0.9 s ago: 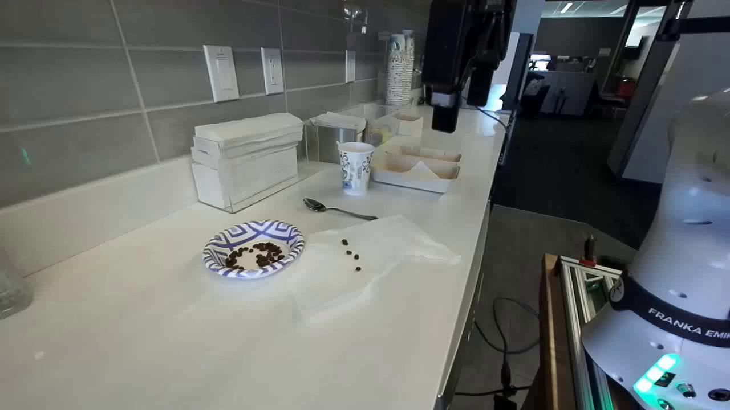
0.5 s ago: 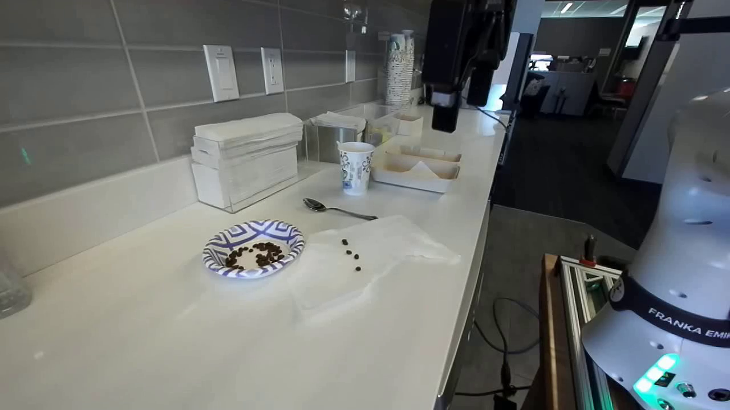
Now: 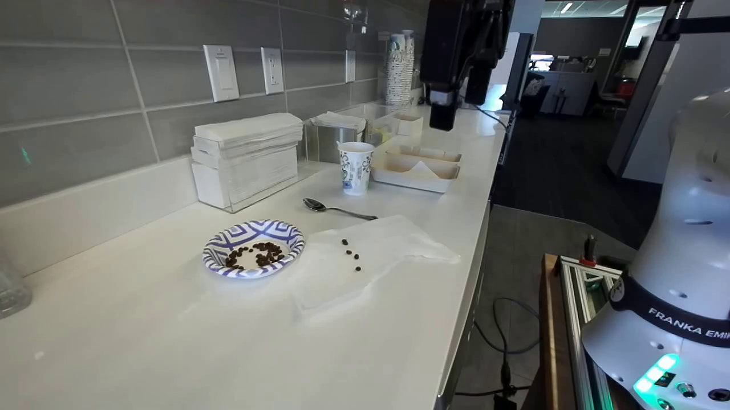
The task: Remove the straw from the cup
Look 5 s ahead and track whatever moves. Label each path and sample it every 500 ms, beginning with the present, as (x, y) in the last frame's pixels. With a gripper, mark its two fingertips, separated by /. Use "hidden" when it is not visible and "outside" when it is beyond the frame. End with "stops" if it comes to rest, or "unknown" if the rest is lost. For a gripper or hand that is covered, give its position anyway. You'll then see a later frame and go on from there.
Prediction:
white straw: (349, 166) (349, 166) (349, 166) (349, 166) (349, 166) (349, 166) (349, 166) (349, 166) (350, 162) (353, 149) (363, 129)
gripper: (470, 104)/(439, 128) (434, 99)/(399, 114) (409, 100)/(378, 115) (374, 100)/(343, 116) (358, 111)/(327, 128) (355, 124)/(326, 142) (351, 133)/(331, 146) (349, 138)/(334, 148) (344, 141)/(340, 143) (344, 128)/(343, 129) (351, 87)/(349, 88)

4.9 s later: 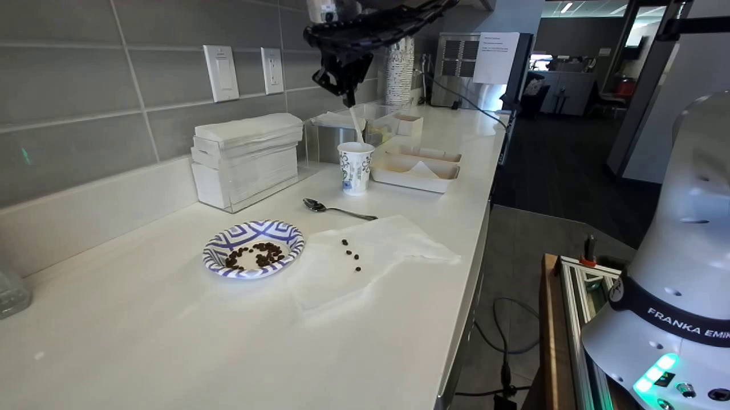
white straw: (357, 128) (379, 133) (402, 139) (419, 143) (427, 138) (432, 146) (418, 165) (397, 182) (391, 197) (391, 207) (391, 207)
gripper: (350, 101)/(349, 102) (360, 60)/(358, 62) (387, 79)/(385, 81) (398, 114)/(397, 116) (406, 109)/(404, 111) (414, 125)/(412, 127) (404, 147)/(402, 148) (378, 164)/(376, 165) (373, 167)/(359, 177) (380, 164)/(348, 187) (370, 135)/(332, 157)

